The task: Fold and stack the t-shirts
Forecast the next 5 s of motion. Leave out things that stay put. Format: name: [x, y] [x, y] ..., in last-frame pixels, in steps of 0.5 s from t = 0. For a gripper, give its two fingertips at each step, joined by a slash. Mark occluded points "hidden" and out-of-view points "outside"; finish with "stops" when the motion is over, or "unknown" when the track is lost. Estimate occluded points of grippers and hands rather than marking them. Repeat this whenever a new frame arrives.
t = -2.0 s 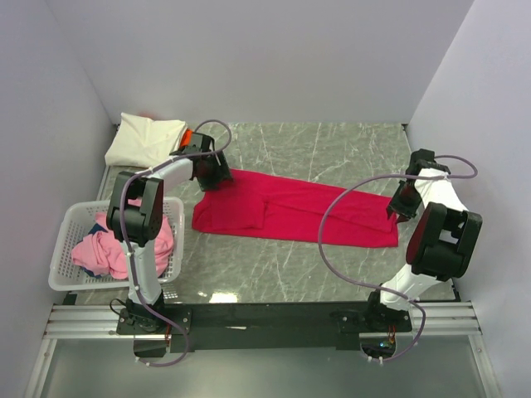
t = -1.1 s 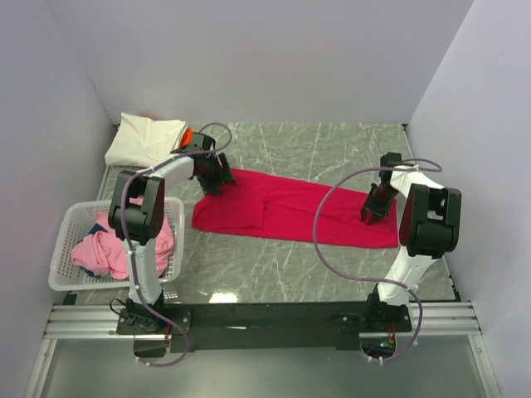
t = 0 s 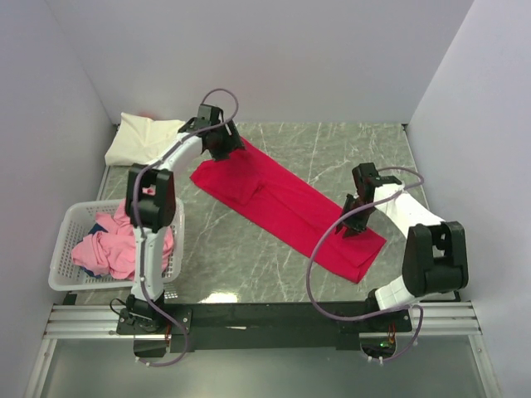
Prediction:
red t-shirt: [286, 209] [286, 210] [281, 213] [269, 216] [267, 216] [262, 212] [258, 209] stops
robot's left gripper: [231, 158]/[246, 149] [232, 182]/[246, 171] [234, 166]/[248, 157] [246, 155]/[259, 150] [249, 153]/[263, 146] [243, 161]/[257, 153] [248, 154]/[262, 147] [236, 153]/[253, 149] [211, 245]/[232, 244] [213, 267]/[232, 265] [212, 290]/[227, 290]
robot's right gripper: [337, 233]/[342, 236] [335, 239]/[340, 241] [312, 255]/[317, 257] [267, 260]/[273, 261] [272, 250]/[278, 250] [263, 252]/[269, 252] [254, 247]/[260, 247] [268, 267]/[276, 266] [281, 286]/[290, 286] [278, 291]/[288, 291] [279, 294]/[287, 294]

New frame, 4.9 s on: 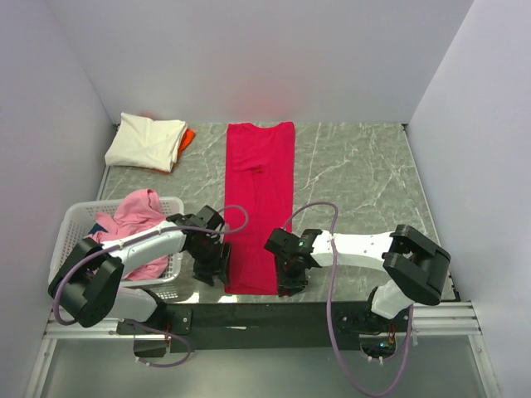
robot's left gripper: [214, 284]/[229, 284] [213, 290]/[227, 290] [216, 283]/[230, 283] [220, 285]/[223, 285] [222, 288]/[222, 288] [223, 293]/[223, 293] stops
robot's right gripper: [279, 294]/[287, 294] [279, 295]/[286, 295] [279, 295]/[286, 295] [283, 296]/[285, 296] [285, 296]/[285, 296] [291, 299]/[295, 299] [282, 285]/[292, 286] [280, 285]/[290, 285] [278, 286]/[288, 286] [283, 291]/[283, 291] [290, 291]/[290, 291]

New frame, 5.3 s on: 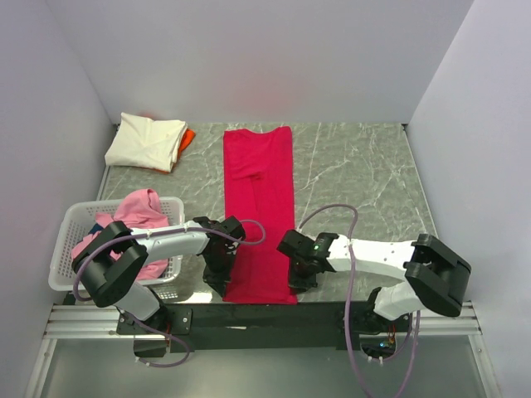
red t-shirt: [259, 216] [260, 218] [260, 219] [261, 220] [261, 221] [261, 221] [261, 219] [261, 212] [261, 203] [261, 194] [261, 188]
robot's left gripper: [224, 295]/[224, 295] [224, 296]/[224, 296] [224, 296]/[224, 296] [223, 296]/[223, 296] [222, 297]/[222, 297] [222, 300]/[222, 300] [222, 297]/[222, 297] [223, 282]/[223, 282] [221, 251]/[221, 251] [227, 213]/[227, 213] [228, 189]/[228, 189]
robot's right gripper: [292, 292]/[292, 292] [295, 294]/[295, 294] [299, 297]/[299, 297] [301, 299]/[303, 299] [292, 297]/[305, 301] [289, 302]/[298, 304] [295, 304]/[295, 304] [292, 288]/[292, 288] [290, 250]/[290, 250] [288, 213]/[288, 213] [290, 188]/[290, 188]

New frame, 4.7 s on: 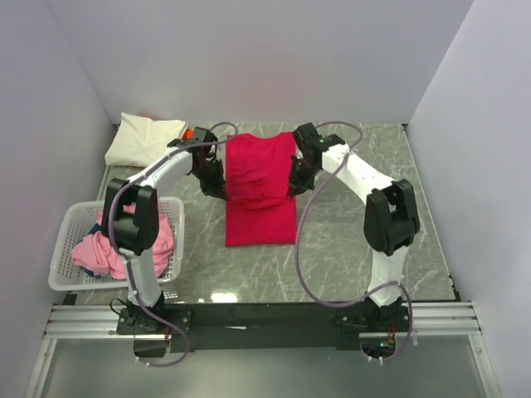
robot's left gripper: [228, 199]/[228, 199] [227, 188]/[227, 188] [220, 186]/[232, 180] [218, 198]/[230, 191] [218, 221]/[231, 215] [215, 228]/[228, 222] [214, 232]/[227, 227] [221, 236]/[231, 234] [223, 240]/[231, 238] [230, 241]/[230, 241] [229, 241]/[229, 241]
robot's right gripper: [289, 196]/[289, 196] [290, 187]/[290, 187] [282, 181]/[297, 186] [280, 194]/[295, 197] [288, 222]/[301, 226] [287, 232]/[297, 234] [291, 235]/[294, 236] [292, 236]/[293, 236] [292, 236]/[292, 236] [292, 236]/[292, 236] [296, 239]/[296, 239]

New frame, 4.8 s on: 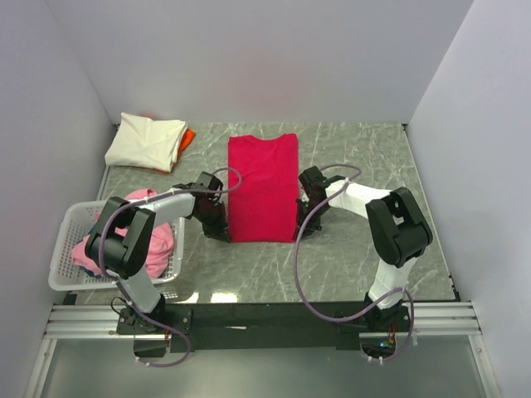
red t-shirt: [263, 189] [263, 192] [262, 196] [262, 211] [263, 215] [265, 211] [265, 207] [265, 204] [265, 201] [265, 198] [265, 196]
robot's left gripper: [229, 240]/[229, 240] [224, 243]/[224, 243] [222, 243]/[222, 243] [216, 253]/[216, 253] [215, 247]/[215, 247] [225, 223]/[225, 223] [226, 200]/[226, 200] [232, 186]/[232, 186] [233, 177]/[233, 177] [236, 171]/[236, 171] [232, 169]/[232, 169]
robot's right gripper: [295, 239]/[295, 239] [297, 240]/[297, 240] [297, 243]/[297, 243] [298, 255]/[298, 255] [299, 258]/[299, 258] [299, 232]/[299, 232] [298, 210]/[298, 210] [299, 193]/[299, 193] [300, 183]/[300, 183] [301, 178]/[301, 178] [299, 176]/[299, 176]

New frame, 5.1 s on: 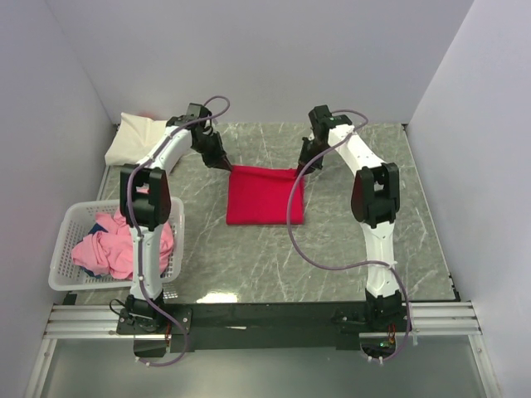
red t-shirt: [265, 196] [265, 196] [265, 196] [265, 196] [265, 196] [265, 196] [266, 196] [269, 198] [269, 197] [236, 176] [213, 163]
robot's left gripper: [231, 169]/[231, 169] [212, 179]/[227, 170] [217, 190]/[230, 182] [220, 202]/[233, 194] [224, 204]/[236, 194] [219, 196]/[233, 186] [246, 191]/[259, 183] [265, 197]/[276, 192] [269, 196]/[271, 195] [223, 173]/[225, 173] [198, 146]/[200, 146]
robot's right gripper: [297, 176]/[298, 176] [290, 168]/[308, 176] [275, 181]/[289, 186] [279, 204]/[293, 208] [279, 203]/[293, 209] [279, 204]/[294, 209] [279, 204]/[294, 209] [280, 204]/[294, 209] [279, 203]/[296, 210] [287, 207]/[308, 212] [291, 208]/[311, 212]

